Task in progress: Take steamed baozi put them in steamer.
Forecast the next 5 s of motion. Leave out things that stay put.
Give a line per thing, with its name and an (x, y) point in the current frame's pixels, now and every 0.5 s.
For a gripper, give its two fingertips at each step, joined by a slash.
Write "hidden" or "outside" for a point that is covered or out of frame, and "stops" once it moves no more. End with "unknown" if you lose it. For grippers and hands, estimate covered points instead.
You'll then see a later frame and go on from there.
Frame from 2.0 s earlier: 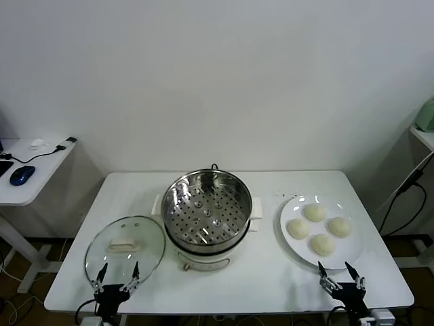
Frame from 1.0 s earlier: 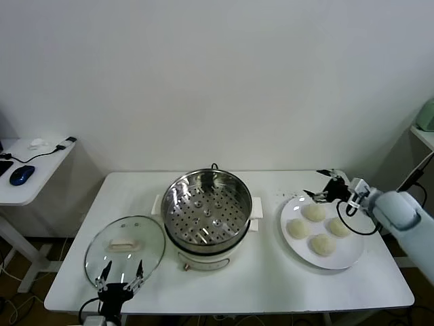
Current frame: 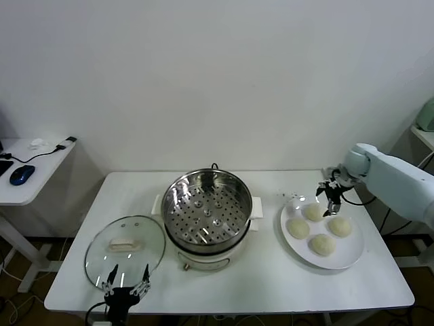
white baozi: (315, 212) (313, 212) (311, 201) (277, 158) (226, 183) (213, 194) stops
robot's left gripper: (118, 265)/(148, 264) (121, 268)/(150, 268) (120, 269)/(150, 269) (121, 268)/(151, 268) (123, 267)/(152, 267) (123, 268)/(153, 268) (122, 268)/(152, 268) (127, 269)/(156, 268) (124, 265)/(153, 264) (122, 266)/(151, 265) (122, 268)/(151, 267)
robot's right gripper: (318, 198)/(324, 219) (315, 203)/(319, 221) (312, 194)/(316, 210) (253, 152)/(267, 169) (213, 181)/(235, 188) (203, 190)/(223, 195) (197, 187)/(220, 193) (223, 166)/(247, 177) (297, 182)/(314, 204) (301, 207)/(310, 230) (300, 217)/(306, 239)

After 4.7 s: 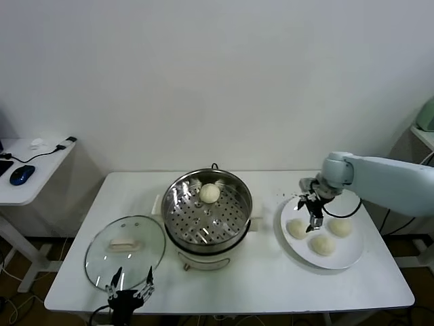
white baozi: (298, 228) (297, 228) (282, 220) (245, 200) (208, 179) (201, 190) (195, 201) (188, 211) stops
robot's left gripper: (122, 268)/(151, 266) (122, 268)/(151, 267) (122, 269)/(152, 268) (123, 267)/(152, 266) (123, 263)/(152, 262) (122, 263)/(152, 262) (123, 263)/(152, 262) (125, 263)/(154, 262) (124, 259)/(153, 258) (122, 262)/(151, 261) (122, 266)/(152, 265)
robot's right gripper: (300, 212)/(307, 234) (300, 219)/(304, 239) (299, 214)/(303, 232) (271, 162)/(274, 182) (207, 177)/(209, 198) (196, 197)/(198, 217) (190, 201)/(191, 223) (201, 188)/(206, 212) (290, 183)/(299, 207) (322, 217)/(331, 242) (324, 232)/(331, 256)

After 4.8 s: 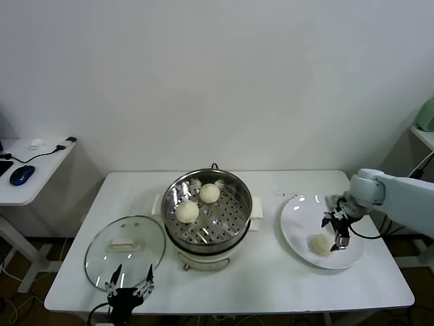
white baozi: (323, 244) (320, 237) (317, 229) (270, 180) (224, 201) (207, 228) (204, 233) stops
robot's right gripper: (325, 229)/(333, 253) (320, 233)/(326, 256) (315, 223)/(322, 242) (258, 163)/(273, 180) (207, 203)/(230, 210) (196, 231)/(219, 233) (189, 233)/(218, 235) (225, 186)/(252, 196) (315, 176)/(332, 197) (339, 204)/(349, 226) (339, 215)/(347, 236)

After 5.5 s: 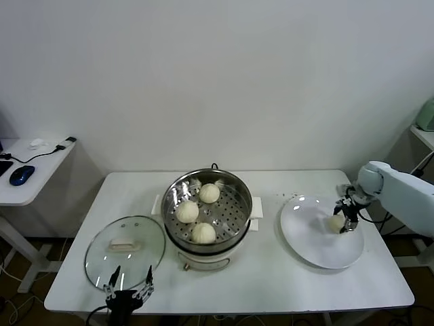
white baozi: (338, 223) (315, 192) (264, 176) (232, 195) (232, 210) (231, 213) stops
robot's left gripper: (120, 266)/(151, 265) (122, 261)/(153, 260) (124, 255)/(155, 254) (125, 254)/(155, 253) (126, 254)/(156, 254) (125, 254)/(155, 253) (121, 250)/(152, 249) (113, 241)/(145, 242) (109, 236)/(141, 239) (97, 231)/(130, 237) (105, 238)/(122, 252)
robot's right gripper: (337, 215)/(343, 233) (318, 177)/(324, 196) (251, 163)/(258, 184) (229, 192)/(234, 213) (232, 201)/(236, 221) (224, 196)/(229, 221) (214, 138)/(208, 163) (286, 111)/(266, 127) (338, 161)/(314, 168) (341, 224)/(317, 227) (339, 241)/(314, 243)

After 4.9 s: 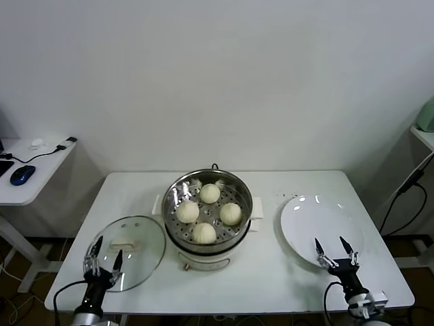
glass lid with white handle: (125, 253) (125, 253) (125, 253) (125, 253) (118, 250) (98, 227) (132, 207) (179, 202) (205, 202) (209, 207) (208, 207)
robot's left gripper: (101, 236)/(122, 248) (112, 236)/(121, 250) (114, 228)/(121, 242) (115, 232)/(118, 239) (113, 233)/(114, 234) (82, 211)/(83, 212) (111, 181)/(112, 183) (165, 179)/(166, 181) (195, 177)/(195, 179) (201, 183)/(202, 184) (200, 184)/(200, 186)
robot's right gripper: (339, 239)/(315, 240) (341, 246)/(316, 247) (341, 249)/(315, 249) (338, 249)/(313, 249) (340, 248)/(314, 249) (342, 247)/(316, 247) (341, 246)/(314, 248) (342, 248)/(315, 250) (345, 251)/(318, 252) stops

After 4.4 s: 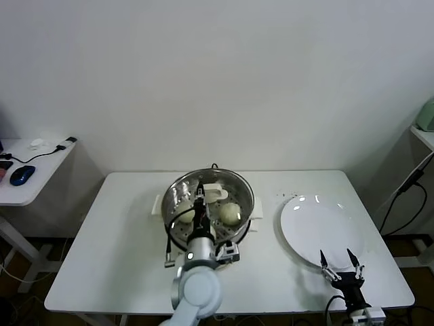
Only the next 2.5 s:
robot's left gripper: (201, 182)/(201, 184) (201, 184)/(201, 185) (201, 185)/(202, 189) (193, 180)/(199, 196) (162, 182)/(184, 200) (109, 207)/(140, 214)
robot's right gripper: (347, 251)/(320, 252) (347, 251)/(319, 252) (345, 250)/(318, 251) (341, 249)/(314, 251) (340, 248)/(312, 249) (340, 243)/(313, 244)

